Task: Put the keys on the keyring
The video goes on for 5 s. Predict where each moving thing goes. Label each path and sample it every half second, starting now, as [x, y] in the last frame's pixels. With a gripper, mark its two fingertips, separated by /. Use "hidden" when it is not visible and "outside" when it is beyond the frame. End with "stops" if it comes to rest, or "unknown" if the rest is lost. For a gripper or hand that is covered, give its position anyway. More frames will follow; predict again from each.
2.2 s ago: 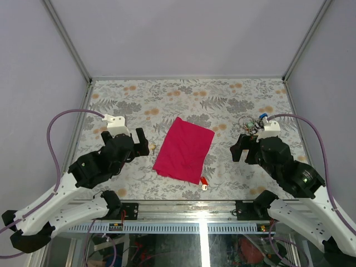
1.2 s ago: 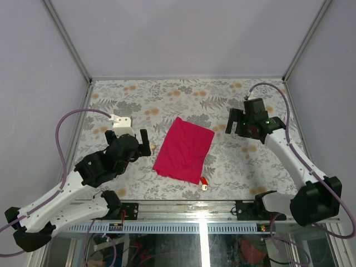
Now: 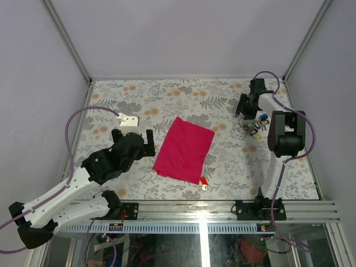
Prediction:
large keyring with tagged keys: [253, 126] [253, 126] [253, 126] [253, 128] [253, 129] [253, 130] [253, 130] [244, 134] [230, 140] [218, 146] [206, 152]
robot's left gripper: [130, 142]/[153, 142] [131, 142]/[154, 143] [132, 142]/[154, 143] [133, 142]/[155, 143] [133, 143]/[155, 144] [134, 143]/[156, 144] [134, 143]/[156, 144] [132, 142]/[155, 143] [137, 137]/[159, 141] [160, 127]/[178, 141] [177, 126]/[191, 146]
robot's right gripper: [236, 116]/[244, 119] [236, 120]/[242, 122] [235, 125]/[241, 126] [234, 131]/[241, 132] [236, 137]/[242, 138] [238, 140]/[243, 141] [240, 139]/[243, 140] [242, 139]/[242, 139] [240, 134]/[240, 134] [225, 144]/[225, 144] [213, 144]/[213, 144]

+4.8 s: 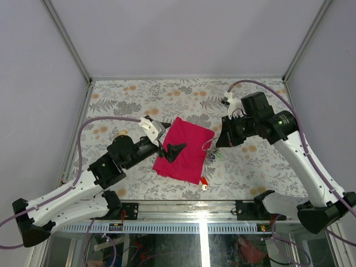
large keyring with tagged keys: [211, 150] [196, 157] [194, 154] [195, 157] [195, 159] [192, 157] [190, 153] [186, 151] stops
robot's left gripper: [172, 125]/[187, 143] [184, 126]/[196, 149] [190, 134]/[197, 153] [193, 139]/[197, 152] [197, 146]/[197, 149] [195, 146]/[195, 147] [189, 140]/[190, 141] [188, 137]/[189, 138] [188, 137]/[189, 138] [186, 133]/[191, 141] [187, 135]/[191, 143]
robot's right gripper: [217, 145]/[217, 145] [205, 149]/[205, 149] [200, 150]/[200, 150] [201, 153]/[201, 153] [200, 153]/[200, 153] [194, 149]/[200, 144] [200, 139]/[207, 134] [194, 136]/[198, 133] [191, 135]/[192, 134] [191, 136]/[191, 136] [190, 137]/[190, 137]

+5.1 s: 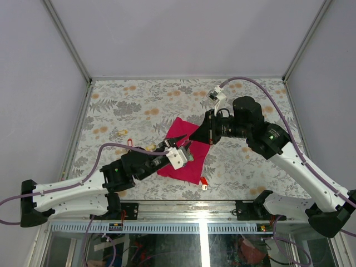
large keyring with tagged keys: [186, 151] [186, 153] [184, 150] [181, 149] [179, 150] stops
key with red tag: [204, 183] [204, 183] [204, 183] [204, 183] [204, 183] [204, 183] [204, 183] [204, 183] [204, 183] hidden [209, 152]
robot's left gripper: [187, 136]/[191, 142] [189, 138]/[190, 139] [187, 137]/[188, 138] [185, 136]/[186, 137] [177, 135]/[178, 136] stops
robot's right gripper: [190, 137]/[190, 137] [190, 137]/[190, 137] [191, 134]/[197, 131] [211, 143]/[221, 141] [217, 166]/[224, 166] [212, 185]/[217, 186] [207, 184]/[212, 186] [207, 184]/[209, 186] [209, 185]/[209, 185] [211, 166]/[211, 166] [212, 151]/[212, 151]

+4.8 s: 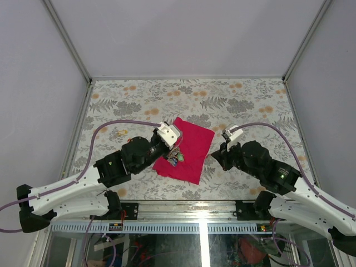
large keyring with tagged keys: [175, 151] [179, 149] [182, 147] stops
key with red tag: [210, 156] [207, 145] [200, 140] [194, 140] [191, 139] [191, 137] [190, 136] [191, 134] [193, 130] [193, 130] [195, 137]
robot's left gripper: [178, 134]/[179, 135] [184, 130]/[184, 131] [186, 130]/[187, 131] stops
robot's right gripper: [212, 154]/[212, 154] [209, 141]/[209, 141] [201, 136]/[201, 136] [194, 137]/[194, 137] [192, 136]/[192, 136] [192, 134]/[192, 134] [192, 133]/[192, 133] [193, 130]/[193, 130] [193, 127]/[193, 127] [194, 128]/[194, 128] [196, 135]/[196, 135]

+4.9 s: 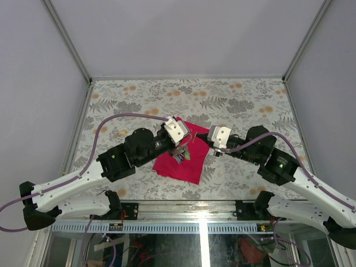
robot's right gripper: [196, 135]/[196, 135] [192, 135]/[192, 135] [192, 135]/[192, 135] [192, 132]/[192, 132] [191, 131]/[191, 131] [192, 130]/[192, 130] [193, 127]/[193, 127] [192, 128]/[193, 126] [198, 129]/[201, 125] [196, 132]/[201, 130] [192, 129]/[197, 130]

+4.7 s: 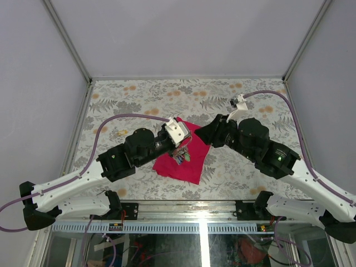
large keyring with tagged keys: [182, 149] [182, 149] [182, 149] [183, 149] [186, 149] [190, 148] [195, 149] [195, 150] [195, 152] [195, 156] [195, 160]
key with red tag: [190, 135] [190, 135] [190, 135] [189, 135] [190, 136] [194, 136] [197, 138] [198, 138] [195, 141] hidden [190, 151]
robot's left gripper: [188, 133]/[189, 134] [188, 133]/[189, 134] [188, 134]/[188, 135] [187, 133]/[189, 136] [183, 129]/[189, 139] [180, 133]/[187, 145] [188, 139]/[193, 148] [191, 143]/[192, 144] [191, 146]/[192, 146] [191, 147]/[192, 147] [187, 148]/[188, 149]
robot's right gripper: [195, 130]/[200, 130] [191, 128]/[194, 128] [189, 129]/[189, 129] [189, 130]/[189, 130] [192, 129]/[192, 129] [201, 128]/[201, 128] [203, 129]/[203, 129] [203, 129]/[203, 129] [197, 132]/[197, 132] [184, 138]/[187, 137] [205, 142]/[210, 134]

